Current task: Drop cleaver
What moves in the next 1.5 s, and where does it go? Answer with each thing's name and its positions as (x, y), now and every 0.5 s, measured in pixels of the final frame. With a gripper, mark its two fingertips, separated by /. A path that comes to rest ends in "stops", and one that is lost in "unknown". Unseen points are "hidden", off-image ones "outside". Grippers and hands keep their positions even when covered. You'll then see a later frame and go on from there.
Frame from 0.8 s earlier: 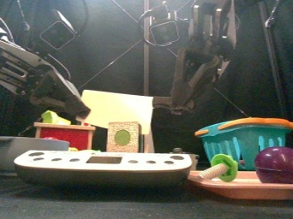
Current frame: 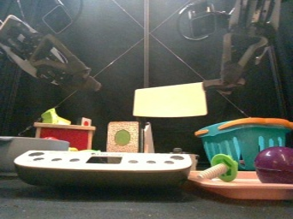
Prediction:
toy cleaver with pale blade: (177, 99) (239, 111) (272, 129) (289, 155)
left gripper: (90, 70)/(99, 87) (104, 57)/(108, 70) (105, 56)/(108, 70) (100, 64)/(103, 77)
right gripper: (224, 91)/(231, 87) (288, 99)/(291, 95) outside outside

